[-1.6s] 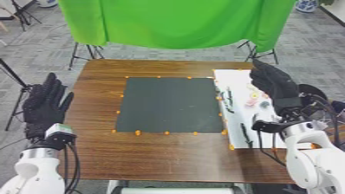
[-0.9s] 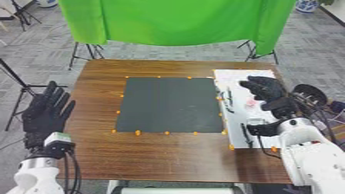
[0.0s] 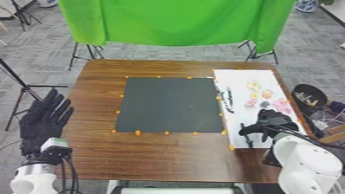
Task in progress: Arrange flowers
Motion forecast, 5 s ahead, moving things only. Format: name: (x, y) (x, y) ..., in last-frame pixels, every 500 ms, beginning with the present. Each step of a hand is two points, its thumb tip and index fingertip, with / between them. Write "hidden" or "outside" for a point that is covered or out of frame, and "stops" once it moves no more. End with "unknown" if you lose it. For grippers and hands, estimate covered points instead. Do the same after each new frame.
single green leafy sprig: (246, 136) (246, 136) (246, 136) (248, 136) (249, 137) (251, 138) (253, 132) (255, 122) (215, 107) hidden hidden
left robot hand: (72, 108)/(54, 90) (72, 111)/(54, 92) (71, 113)/(53, 95) (70, 114)/(53, 97) (70, 114)/(53, 97) (70, 114)/(53, 97) (70, 115)/(53, 98) (70, 116)/(52, 99) (61, 124)/(43, 106) (67, 123)/(50, 105) (77, 120)/(61, 102)
right robot hand: (240, 133)/(260, 114) (242, 136)/(256, 119) (243, 139)/(252, 125) (244, 143)/(247, 127) (239, 143)/(249, 128) (245, 142)/(253, 131) (251, 138)/(254, 129) (251, 133)/(256, 124) (211, 117)/(217, 108) (180, 116)/(185, 108) (153, 120)/(156, 112)

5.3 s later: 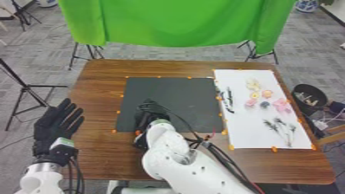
three-branched green stem with buds: (281, 130) (281, 130) (281, 130) (281, 130) (281, 130) (281, 130) (281, 130) (281, 130) (266, 118) (215, 104) (194, 106)
left robot hand: (82, 117)/(68, 100) (83, 117)/(69, 99) (82, 115)/(68, 98) (80, 115)/(65, 98) (77, 116)/(61, 99) (74, 118)/(57, 101) (72, 119)/(54, 102) (74, 120)/(55, 104) (74, 122)/(56, 105) (77, 122)/(60, 105) (82, 122)/(66, 104)
right robot hand: (136, 122)/(140, 114) (136, 122)/(140, 114) (135, 122)/(139, 113) (130, 124)/(140, 111) (175, 125)/(189, 113) (232, 126)/(250, 116) (278, 127)/(296, 120) (277, 131)/(287, 126) (267, 116)/(276, 112) (217, 106)/(224, 100) (193, 107)/(200, 101)

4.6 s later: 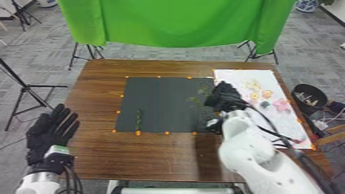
three-branched green stem with buds: (203, 101) (191, 107) (179, 112) (170, 117) stops
left robot hand: (78, 122)/(61, 105) (83, 122)/(67, 104) (87, 121)/(73, 103) (89, 121)/(76, 103) (86, 123)/(71, 105) (88, 122)/(73, 105) (88, 122)/(74, 105) (86, 123)/(72, 107) (88, 124)/(73, 107) (90, 124)/(75, 106) (94, 123)/(79, 106)
right robot hand: (205, 104)/(212, 98) (190, 108)/(196, 102) (175, 111)/(181, 106) (166, 113)/(173, 107) (178, 114)/(186, 102) (173, 128)/(175, 115) (176, 122)/(182, 110) (210, 99)/(227, 85) (212, 102)/(227, 89) (219, 106)/(226, 94) (224, 107)/(226, 96)

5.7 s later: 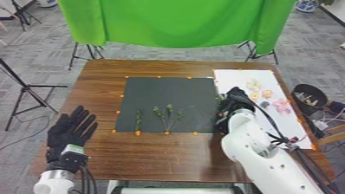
forked dark green sprig: (225, 106) (225, 106) hidden hidden (226, 109) (220, 103) (208, 101) (195, 118) (198, 128) (195, 125) (193, 122)
right robot hand: (220, 109)/(226, 99) (219, 101)/(227, 93) (220, 106)/(227, 97) (222, 110)/(226, 102) (222, 109)/(227, 101) (218, 100)/(224, 95) (202, 97)/(209, 92) (187, 115)/(193, 106) (199, 129)/(204, 119) (196, 122)/(202, 112) (195, 116)/(204, 106)

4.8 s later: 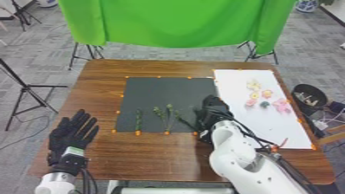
right robot hand: (197, 117)/(204, 107) (193, 113)/(203, 103) (210, 122)/(215, 113) (200, 135)/(199, 126) (193, 142)/(190, 132) (188, 147)/(185, 136) (192, 147)/(185, 137) (202, 143)/(188, 136) (229, 116)/(212, 103) (241, 113)/(250, 101) (246, 112)/(250, 102)

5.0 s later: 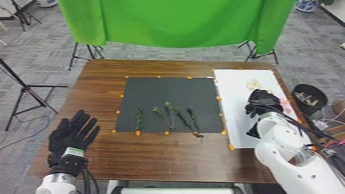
left robot hand: (99, 127)/(82, 110) (101, 123)/(85, 106) (99, 124)/(83, 108) (97, 125)/(81, 109) (100, 122)/(86, 105) (104, 119)/(91, 101) (103, 119)/(89, 102) (100, 120)/(85, 103) (99, 122)/(84, 105) (100, 123)/(83, 107) (100, 124)/(83, 108)
right robot hand: (246, 112)/(250, 102) (246, 114)/(251, 106) (211, 105)/(215, 97) (175, 95)/(180, 88) (153, 108)/(154, 99) (132, 120)/(128, 111) (127, 124)/(123, 111) (122, 118)/(123, 103) (167, 115)/(169, 99) (225, 112)/(226, 96) (272, 110)/(272, 93)

